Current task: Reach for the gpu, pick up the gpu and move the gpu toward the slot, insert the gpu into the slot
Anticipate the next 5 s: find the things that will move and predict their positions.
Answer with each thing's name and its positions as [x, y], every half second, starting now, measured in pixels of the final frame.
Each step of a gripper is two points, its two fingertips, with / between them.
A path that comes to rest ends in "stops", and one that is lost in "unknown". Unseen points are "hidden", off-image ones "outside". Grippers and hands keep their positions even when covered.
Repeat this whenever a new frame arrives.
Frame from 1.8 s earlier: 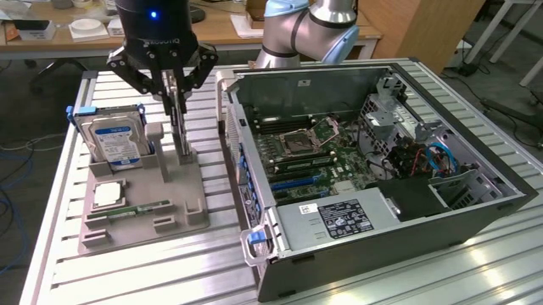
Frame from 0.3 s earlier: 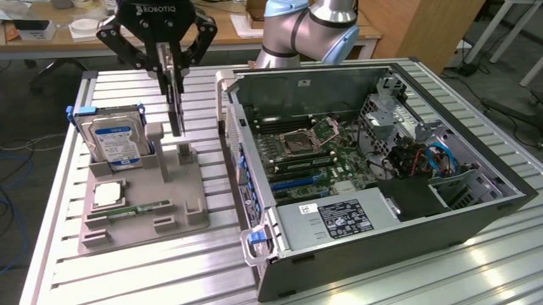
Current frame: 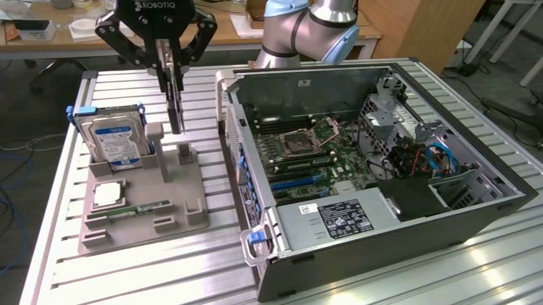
graphics card: [171, 90] [171, 88] [177, 87] [187, 86] [202, 86] [216, 85] [231, 84] [242, 83] [253, 83] [267, 82] [281, 82]
gripper: [178, 89]/[166, 90] [178, 87]/[166, 88] [179, 87]/[167, 88] [190, 86]/[178, 87] [206, 85]/[195, 86] [222, 84]/[211, 85] [235, 83]/[224, 84] [243, 83]/[232, 84] [253, 82]/[243, 83] [267, 81]/[257, 82] [280, 80]/[270, 81]

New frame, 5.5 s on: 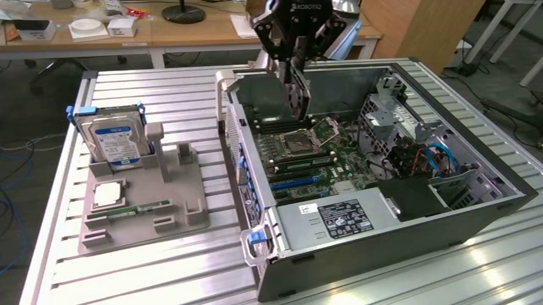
graphics card: [296, 82] [305, 82] [318, 82] [329, 81] [339, 81] [345, 82] stops
gripper: [293, 80]/[283, 81] [304, 81]/[295, 81] [316, 80]/[306, 81] [328, 79]/[319, 80] [339, 79]/[330, 80] [348, 78]/[340, 79] stops

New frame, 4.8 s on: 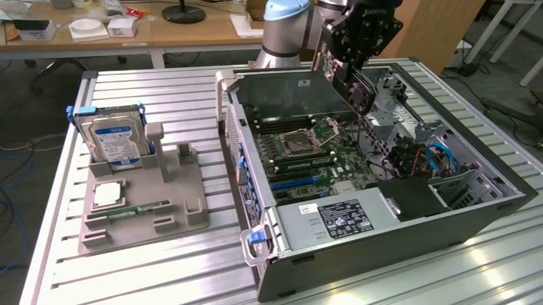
graphics card: [347, 80] [346, 80] [344, 79] [343, 78] [342, 78] [340, 78] [339, 78] stops

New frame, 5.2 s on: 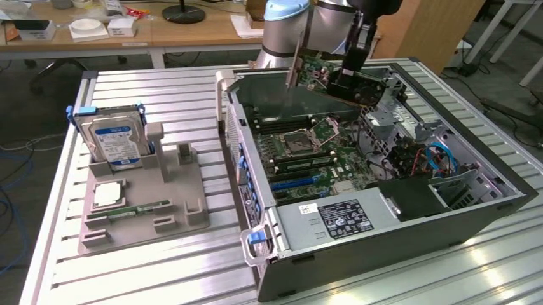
graphics card: [334, 80] [334, 81] [333, 82] [333, 83] [333, 84] [332, 86] [332, 89] [332, 91] [331, 94] [330, 103] [327, 116]
gripper: [344, 79]/[343, 85] [343, 80]/[343, 85] [342, 80]/[343, 86] [342, 81]/[343, 87] [341, 82]/[343, 88] [340, 84]/[343, 90] [340, 87]/[343, 92] [341, 88]/[344, 94] [340, 92]/[343, 98] [338, 103]/[342, 109] [336, 112]/[340, 118]

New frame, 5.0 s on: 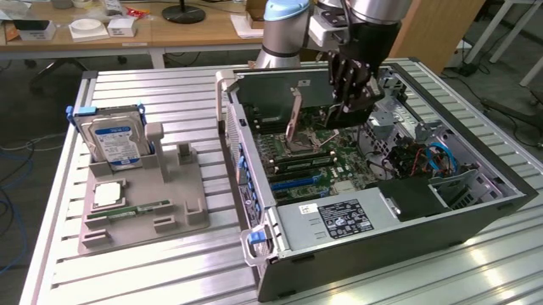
graphics card: [327, 116] [325, 119] [323, 121] [321, 124] [319, 126] [317, 129] [316, 132] [314, 135] [311, 139] [308, 143] [306, 147]
gripper: [336, 112]/[340, 118] [332, 114]/[336, 120] [328, 116]/[332, 122] [327, 119]/[331, 125] [325, 122]/[328, 128] [323, 123]/[326, 130] [325, 127]/[328, 134] [321, 130]/[324, 137] [319, 134]/[322, 140] [315, 138]/[318, 144] [314, 141]/[317, 148]

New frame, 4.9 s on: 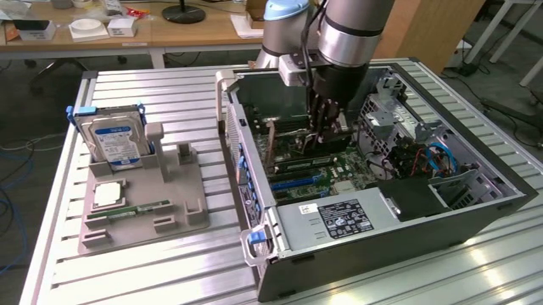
graphics card: [306, 147] [304, 149] [304, 152] [304, 155] [302, 157] [301, 159] [300, 161] [299, 164] stops
gripper: [314, 140]/[317, 147] [311, 144]/[314, 151] [309, 148]/[312, 154] [310, 151]/[313, 158] [307, 153]/[310, 160] [307, 155]/[310, 162] [305, 158]/[308, 164] [304, 159]/[306, 166] stops

